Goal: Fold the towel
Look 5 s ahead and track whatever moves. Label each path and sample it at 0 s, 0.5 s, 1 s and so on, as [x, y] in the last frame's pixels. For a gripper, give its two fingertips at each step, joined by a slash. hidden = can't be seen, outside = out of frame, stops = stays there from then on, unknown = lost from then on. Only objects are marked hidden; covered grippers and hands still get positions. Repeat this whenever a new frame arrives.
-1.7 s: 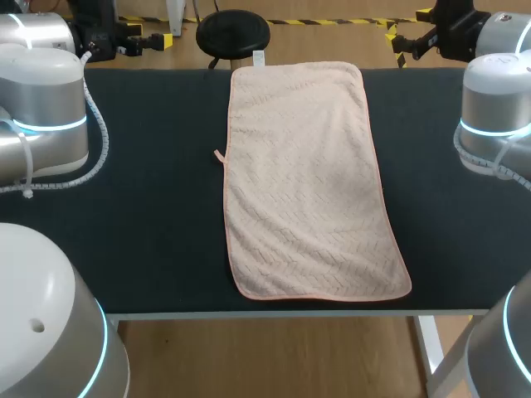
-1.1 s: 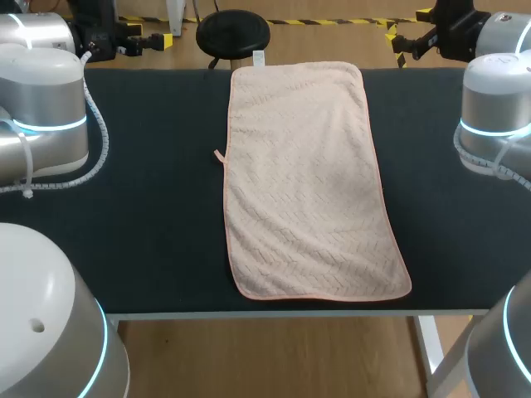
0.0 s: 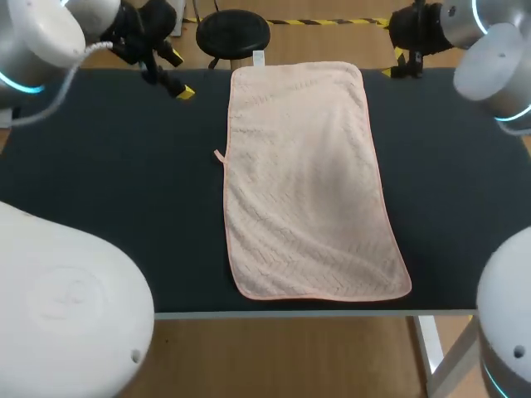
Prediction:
robot's left gripper: [183, 65]/[193, 93] [214, 87]/[217, 113] [234, 114]/[237, 137] [263, 143]/[264, 168] [267, 156]/[271, 186] [246, 136]/[242, 165] [219, 108]/[209, 132] [227, 102]/[220, 124] stops
robot's right gripper: [383, 72]/[384, 33] [378, 88]/[373, 52] [370, 113]/[365, 80] [367, 132]/[364, 102] [362, 136]/[359, 108] [363, 141]/[360, 112] [363, 140]/[360, 111] [364, 140]/[360, 111] [365, 141]/[360, 112] [368, 140]/[363, 111] [375, 143]/[369, 114]

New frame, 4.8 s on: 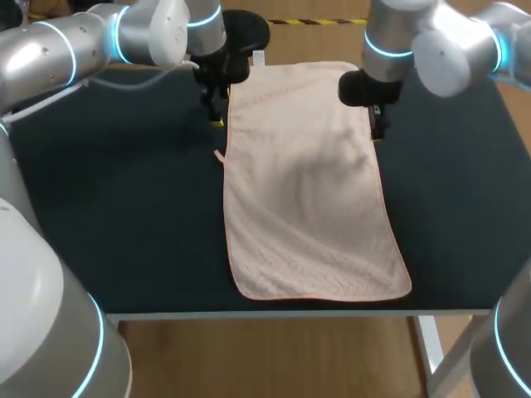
robot's left gripper: [227, 100]/[222, 125] [226, 101]/[222, 125] [226, 101]/[223, 125] [226, 101]/[223, 125] [238, 105]/[235, 130] [244, 118]/[243, 142] [244, 133]/[243, 158] [245, 142]/[246, 168] [247, 150]/[248, 176] [259, 160]/[262, 188] [237, 131]/[239, 156]
robot's right gripper: [373, 141]/[367, 112] [374, 143]/[368, 113] [373, 142]/[364, 112] [373, 142]/[364, 112] [374, 142]/[365, 112] [370, 144]/[362, 114] [361, 148]/[354, 119] [359, 153]/[354, 125] [363, 160]/[358, 135] [361, 168]/[358, 144] [360, 168]/[357, 143]

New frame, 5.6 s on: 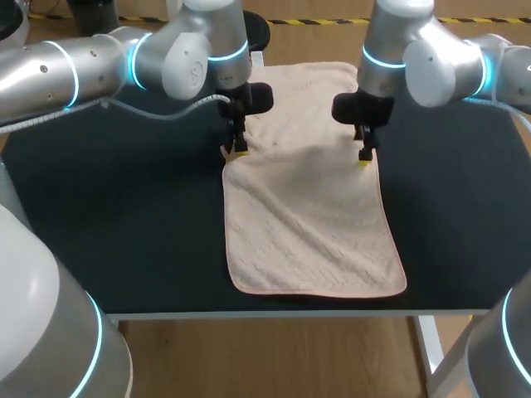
pink towel: [304, 179] [305, 178] [304, 173] [304, 141] [304, 108] [305, 75] [300, 51] [298, 57] [302, 83] [301, 105] [304, 125]
robot's left gripper: [244, 134]/[246, 155] [246, 143]/[246, 146] [240, 128]/[240, 129] [234, 92]/[234, 93] [221, 45]/[222, 46] [220, 3]/[221, 4] outside [217, 11]/[217, 12] [213, 84]/[213, 85] [213, 99]/[213, 100] [244, 98]/[244, 99]
robot's right gripper: [360, 167]/[357, 146] [358, 156]/[358, 153] [359, 132]/[359, 131] [365, 99]/[364, 98] [366, 26]/[366, 25] outside outside outside [370, 30]/[370, 29] [372, 74]/[372, 74] [369, 100]/[369, 100]

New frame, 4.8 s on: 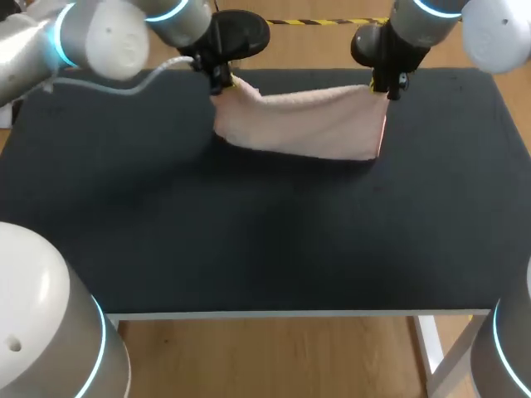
robot's left gripper: [234, 86]/[234, 87] [243, 121]/[244, 122] [251, 126]/[251, 127] [237, 83]/[237, 83] [242, 78]/[241, 79] [240, 85]/[240, 86] [244, 76]/[241, 95] [238, 76]/[234, 99] [223, 78]/[218, 102] [201, 80]/[200, 105] [198, 81]/[197, 105]
robot's right gripper: [371, 95]/[371, 94] [366, 93]/[366, 93] [367, 89]/[367, 89] [362, 88]/[362, 88] [360, 86]/[360, 86] [355, 89]/[356, 86] [356, 95]/[359, 71] [359, 101]/[362, 72] [359, 107]/[361, 77] [356, 111]/[357, 82] [357, 112]/[357, 83]

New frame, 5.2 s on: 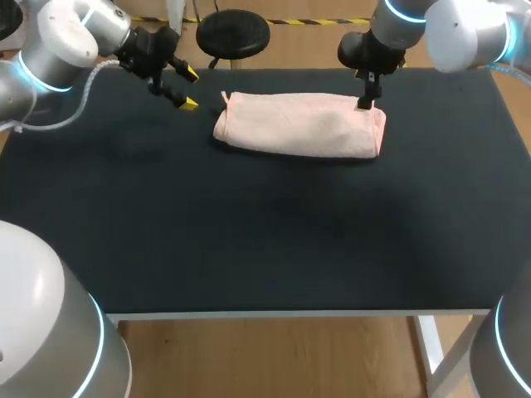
pink towel: [300, 125] [300, 125] [300, 125] [300, 125] [300, 125] [300, 125] [300, 125] [300, 125] [300, 125] [299, 125] [288, 120]
robot's right gripper: [357, 112]/[357, 83] [357, 113]/[359, 84] [372, 99]/[386, 77] [382, 98]/[404, 89] [374, 95]/[395, 104] [377, 110]/[393, 132] [373, 115]/[389, 136] [364, 118]/[380, 139] [349, 116]/[364, 138] [344, 119]/[355, 134] [323, 108]/[324, 109]

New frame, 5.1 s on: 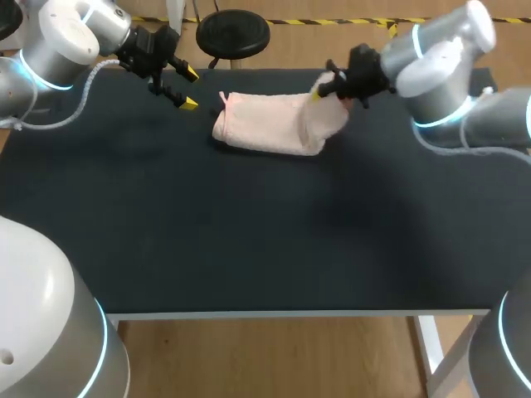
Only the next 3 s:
pink towel: [284, 119] [265, 113] [257, 112] [255, 110] [252, 110] stops
robot's right gripper: [308, 101]/[310, 103] [256, 99]/[258, 100] [229, 95]/[236, 100] [213, 80]/[236, 88] [217, 89]/[238, 84] [207, 99]/[222, 91] [212, 96]/[227, 88]

